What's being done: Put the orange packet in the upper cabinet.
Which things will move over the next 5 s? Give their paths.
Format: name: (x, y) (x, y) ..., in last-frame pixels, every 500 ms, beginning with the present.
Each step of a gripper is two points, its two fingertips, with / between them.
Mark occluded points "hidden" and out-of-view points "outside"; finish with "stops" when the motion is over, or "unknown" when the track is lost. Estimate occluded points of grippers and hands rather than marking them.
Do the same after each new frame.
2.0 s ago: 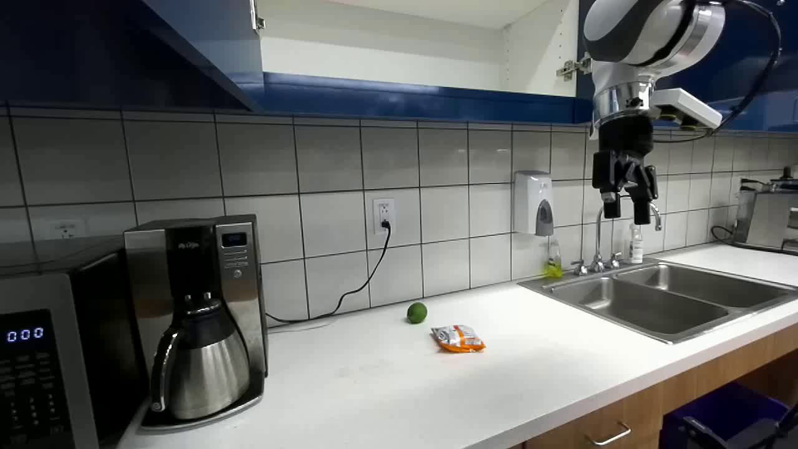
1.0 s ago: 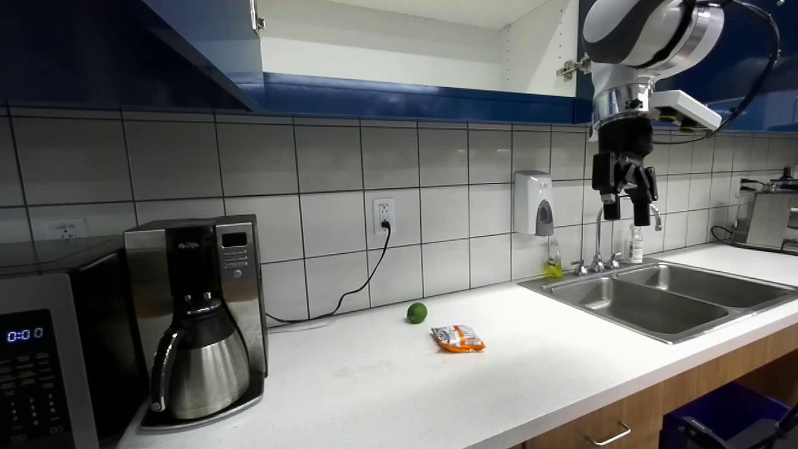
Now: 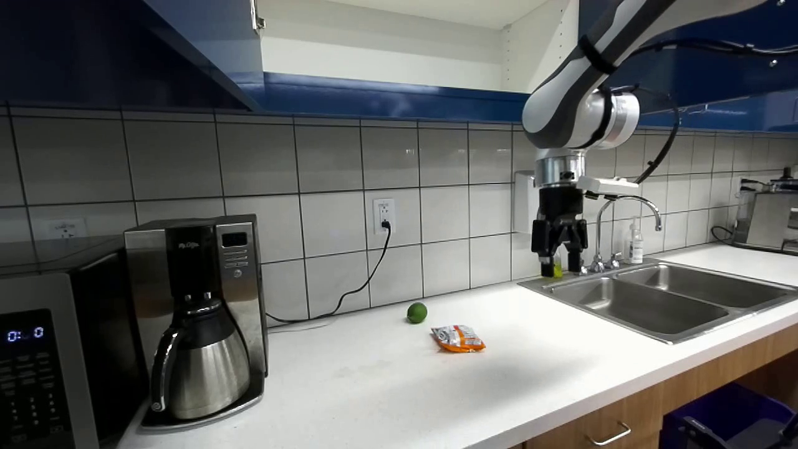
gripper: (573, 271)/(551, 276) (544, 294)/(523, 303) (527, 305)/(506, 316) (512, 316)/(492, 327) (495, 317)/(478, 330) (484, 321)/(467, 334) (480, 326)/(464, 340) (474, 334)/(467, 340) (470, 336)/(470, 336) (472, 335)/(472, 335) (473, 329)/(473, 329)

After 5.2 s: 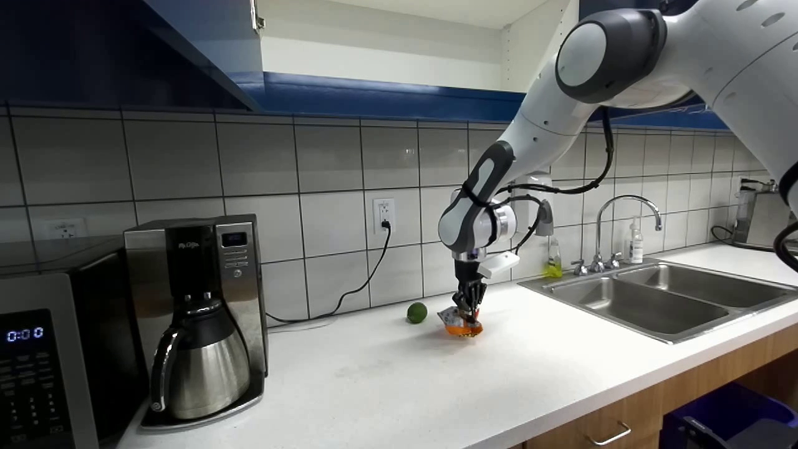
orange snack packet: (460, 322) (459, 304) (469, 299) (487, 292) (505, 284) (511, 251) (515, 213) (514, 170) (505, 121) (497, 83) (484, 68)
gripper: (472, 322)/(472, 322) (470, 304)/(470, 304) (479, 299)/(479, 299) (497, 291)/(497, 291) (519, 282)/(518, 282) (532, 259)/(532, 259) (536, 217)/(536, 217) (530, 165)/(530, 165) (522, 115)/(522, 115) (513, 78)/(513, 78) (498, 53)/(498, 53)

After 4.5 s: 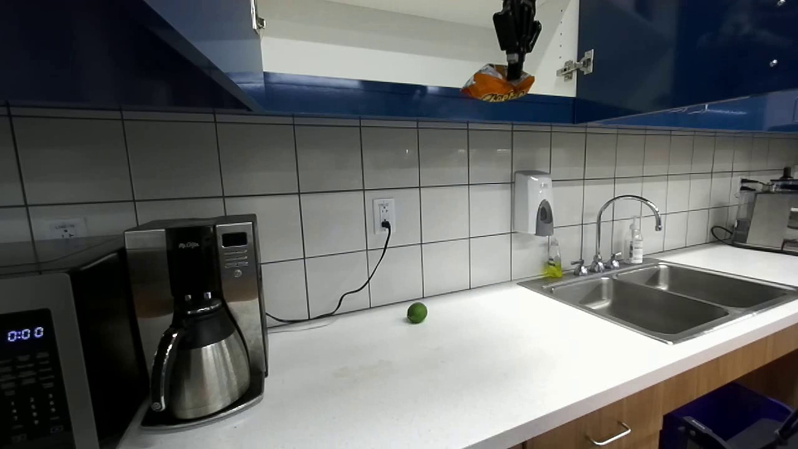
orange snack packet: (497, 84) (484, 69) (471, 54) (468, 65) (464, 77) (462, 85) stops
gripper: (514, 80)/(514, 80) (499, 54)/(499, 54) (484, 50)/(484, 50) (474, 63)/(474, 63) (471, 77)/(471, 77) (475, 86)/(471, 88) (482, 75)/(469, 85) (484, 62)/(466, 74) (482, 36)/(463, 49) (485, 33)/(464, 42) (494, 59)/(470, 65)

